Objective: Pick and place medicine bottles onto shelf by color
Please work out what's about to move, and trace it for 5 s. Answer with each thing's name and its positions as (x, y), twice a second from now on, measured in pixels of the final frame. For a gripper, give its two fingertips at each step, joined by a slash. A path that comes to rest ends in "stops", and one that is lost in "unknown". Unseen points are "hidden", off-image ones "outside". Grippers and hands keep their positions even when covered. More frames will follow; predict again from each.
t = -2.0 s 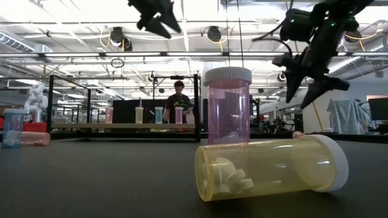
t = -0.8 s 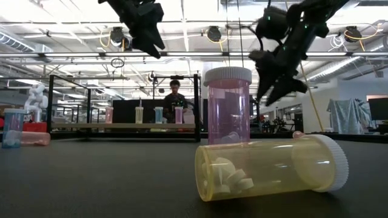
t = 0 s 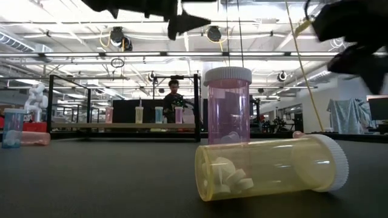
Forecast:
purple medicine bottle: hidden hidden hidden hidden hidden (281, 56) (273, 53) (259, 47) (258, 50) (259, 52) (259, 54)
left gripper: (212, 22)/(217, 1) (220, 21)/(221, 0) (218, 22)/(218, 0) (217, 24)/(218, 0) (219, 21)/(219, 0) (225, 8)/(225, 0) (237, 16)/(239, 6) (254, 36)/(260, 16) (260, 42)/(268, 26) (262, 43)/(269, 32) (261, 45)/(266, 35)
right gripper: (375, 94)/(387, 93) outside outside outside outside (271, 76)/(279, 74) (262, 71)/(270, 69) (248, 63)/(256, 60) (247, 65)/(255, 63) (249, 67)/(256, 65) (249, 69)/(257, 66)

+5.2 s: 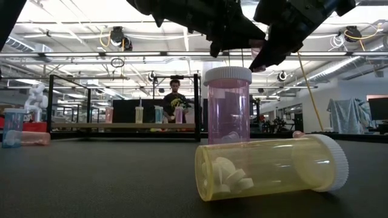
purple medicine bottle: (258, 54) (231, 73) (204, 91) (177, 109) (179, 113) stops
left gripper: (261, 45)/(266, 36) (233, 64)/(238, 57) (206, 83)/(211, 77) (179, 102)/(184, 98) (181, 106)/(186, 100) (179, 107)/(187, 102) (169, 68)/(178, 61) (160, 51)/(170, 41) (160, 52)/(168, 41) (160, 53)/(166, 41) (159, 53)/(164, 41)
right gripper: (249, 70)/(258, 67) (251, 68)/(259, 68) (253, 66)/(261, 68) (256, 64)/(263, 69) (256, 65)/(264, 70) (251, 64)/(260, 71) (267, 71)/(280, 78) (279, 85)/(290, 88) (260, 97)/(279, 101) (240, 108)/(269, 113) (221, 119)/(258, 126)

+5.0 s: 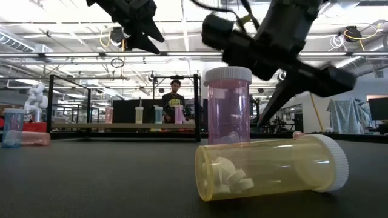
blue medicine bottle: (229, 140) (229, 140) (229, 139) (224, 120) (207, 47) (206, 21) (206, 23) (207, 26) stops
left gripper: (159, 53)/(164, 41) (159, 53)/(164, 41) (158, 54)/(163, 42) (158, 54)/(162, 42) (170, 35)/(170, 21) (185, 13)/(182, 0) (190, 15)/(190, 2) (198, 20)/(200, 8) (205, 25)/(210, 14) stops
right gripper: (221, 119)/(258, 126) (218, 135)/(258, 139) (221, 136)/(250, 139) (218, 117)/(236, 119) (198, 39)/(212, 43) (197, 8)/(206, 14) (197, 10)/(204, 15) (198, 14)/(205, 19) (199, 19)/(206, 24) (198, 17)/(206, 22) (197, 16)/(206, 21)

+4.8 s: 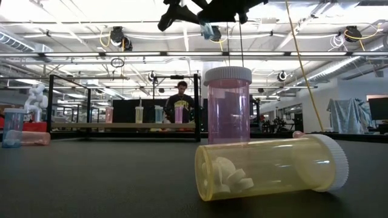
blue medicine bottle: (206, 27) (207, 28) (188, 39) (165, 58) (156, 91) (153, 107) (153, 111) (155, 113) stops
left gripper: (204, 24)/(209, 12) (203, 26)/(209, 16) (187, 37)/(194, 30) (164, 54)/(172, 51) (155, 86)/(162, 84) (151, 101)/(159, 99) (152, 105)/(160, 102) (153, 106)/(162, 105) (153, 107)/(164, 106) (152, 106)/(165, 105) (153, 95)/(166, 92)
right gripper: (197, 15)/(205, 21) (197, 17)/(207, 22) (205, 36)/(214, 44) (214, 57)/(225, 64) (221, 71)/(234, 78) (216, 70)/(231, 76) (216, 69)/(231, 76) (216, 68)/(231, 77) (216, 68)/(231, 77) (216, 66)/(231, 76) (217, 58)/(229, 72)

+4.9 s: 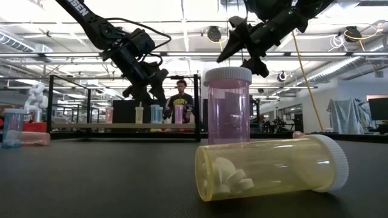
left gripper: (152, 105)/(166, 103) (159, 58)/(169, 50) (161, 33)/(171, 22) (114, 28)/(127, 18) (132, 31)/(135, 27) (141, 43)/(150, 9) (142, 44)/(150, 10) (144, 46)/(153, 13) (144, 47)/(153, 13) (146, 48)/(155, 17) (146, 48)/(154, 17)
right gripper: (217, 61)/(229, 74) (219, 46)/(226, 63) (225, 39)/(227, 58) (217, 12)/(219, 38) (346, 84)/(358, 76) outside outside outside outside outside outside

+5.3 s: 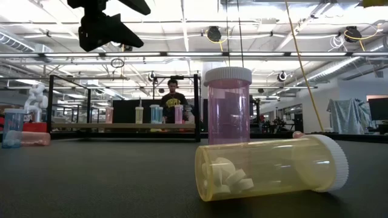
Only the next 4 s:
yellow medicine bottle: hidden hidden hidden (352, 83) (241, 10) (214, 11) (207, 15) stops
left gripper: (143, 45)/(150, 13) (144, 46)/(151, 13) (146, 44)/(154, 12) (157, 33)/(163, 7) (186, 0)/(188, 0) (202, 5)/(203, 0) (210, 6)/(212, 0) stops
right gripper: outside outside outside outside (234, 16)/(238, 30) (208, 21)/(210, 31) (201, 24)/(203, 34) (200, 24)/(202, 35) (200, 25)/(203, 37)

